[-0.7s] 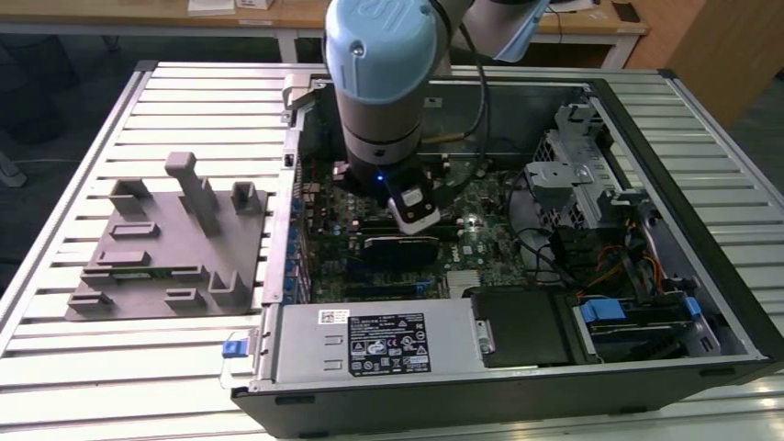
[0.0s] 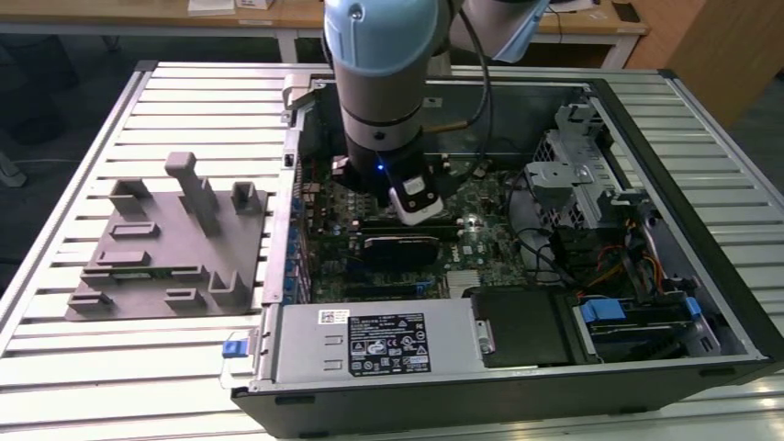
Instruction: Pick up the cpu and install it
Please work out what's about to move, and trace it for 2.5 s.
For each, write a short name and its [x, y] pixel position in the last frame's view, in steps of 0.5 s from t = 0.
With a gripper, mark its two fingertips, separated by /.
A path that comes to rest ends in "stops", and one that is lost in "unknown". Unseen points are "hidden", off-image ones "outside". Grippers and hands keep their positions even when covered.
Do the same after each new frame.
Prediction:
square cpu chip: hidden hidden hidden [396, 194] [404, 189] [413, 186]
gripper: [384, 199]/[384, 199] [385, 207]/[385, 207] [391, 205]/[391, 205] [397, 199]/[397, 199] [403, 193]/[402, 193] [412, 191]/[411, 191]

